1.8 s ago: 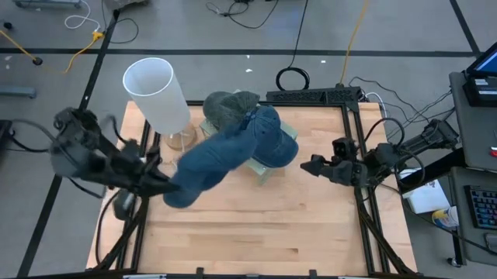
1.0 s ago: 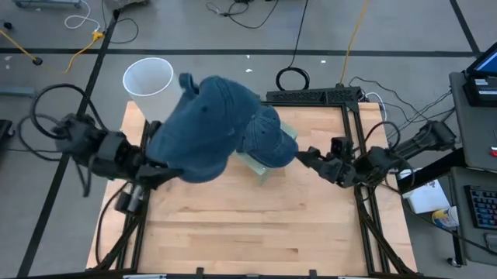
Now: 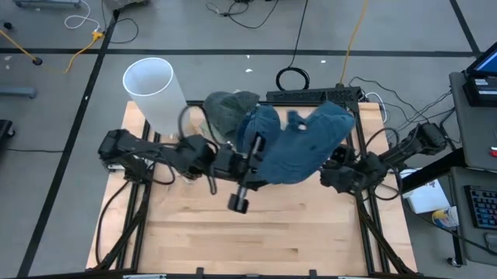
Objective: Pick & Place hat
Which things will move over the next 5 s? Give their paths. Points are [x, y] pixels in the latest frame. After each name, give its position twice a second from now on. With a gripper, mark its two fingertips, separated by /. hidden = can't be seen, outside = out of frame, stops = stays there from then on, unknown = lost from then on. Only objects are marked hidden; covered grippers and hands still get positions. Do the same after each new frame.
blue baseball cap: [304, 143] [310, 144] [311, 142] [309, 145] [307, 166] [322, 153] [317, 141] [290, 141] [275, 138] stops
robot's left gripper: [281, 179]/[281, 180] [288, 175]/[288, 176] [291, 173]/[289, 179] [285, 174]/[282, 190] [251, 182]/[250, 199] [232, 195]/[230, 210] [229, 196]/[227, 212] [224, 203]/[220, 219] [220, 205]/[217, 221] stops
robot's right gripper: [320, 170]/[298, 162] [330, 179]/[312, 172] [323, 171]/[322, 171] [350, 169]/[350, 169] [344, 187]/[344, 187] [345, 176]/[345, 176] [337, 157]/[337, 157] [314, 157]/[314, 157] [292, 148]/[292, 148] [290, 145]/[290, 145] [291, 144]/[290, 148]

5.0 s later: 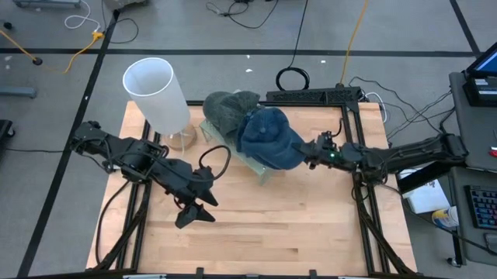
blue baseball cap: [272, 139] [276, 138] [276, 138] [278, 137] [281, 139] [286, 145] [290, 151] [294, 153] stops
robot's left gripper: [216, 205]/[214, 221] [211, 206]/[208, 221] [205, 210]/[200, 225] [198, 199]/[192, 215] [192, 192]/[185, 207] stops
robot's right gripper: [291, 144]/[290, 148] [295, 138]/[298, 142] [294, 139]/[298, 143] [299, 137]/[304, 142] [303, 136]/[309, 142] [306, 142]/[314, 148] [305, 146]/[313, 151] [310, 141]/[316, 146] [309, 152]/[314, 155] [306, 154]/[311, 156] [309, 151]/[309, 151]

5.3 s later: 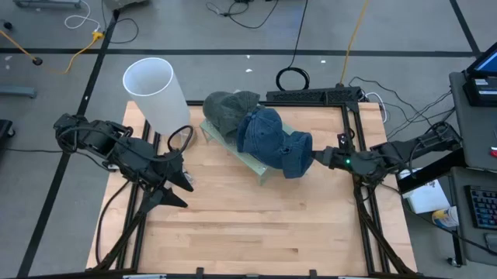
blue baseball cap: [294, 153] [295, 153] [295, 153] [294, 153] [296, 150] [297, 145] [299, 140] [273, 135] [269, 134] stops
robot's left gripper: [192, 191]/[187, 206] [192, 191]/[187, 206] [191, 192]/[186, 207] [193, 189]/[189, 203] [192, 190]/[189, 204] [191, 193]/[187, 206] [190, 193]/[187, 206] [190, 193]/[187, 206] [187, 198]/[183, 211] [187, 198]/[183, 211] [185, 200]/[179, 214]
robot's right gripper: [308, 151]/[308, 151] [307, 159]/[307, 159] [308, 156]/[309, 155] [310, 150]/[315, 151] [301, 150]/[307, 151] [303, 154]/[304, 154] [312, 134]/[312, 134] [288, 119]/[288, 120] [262, 116]/[263, 118] [261, 117]/[267, 122] [275, 124]/[285, 127]

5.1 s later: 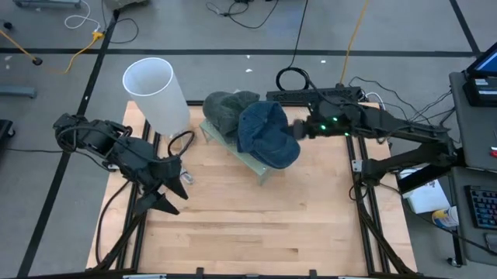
robot's left gripper: [186, 199]/[178, 214] [196, 167]/[191, 187] [204, 143]/[204, 160] [204, 143]/[205, 157] [200, 145]/[201, 157] [191, 145]/[192, 156] [192, 146]/[192, 158] [195, 157]/[193, 169] stops
robot's right gripper: [279, 127]/[288, 127] [288, 147]/[294, 133] [296, 161]/[300, 148] [305, 162]/[309, 149] [309, 165]/[312, 152] [313, 163]/[316, 150] [311, 164]/[315, 152] [310, 166]/[312, 153] stops

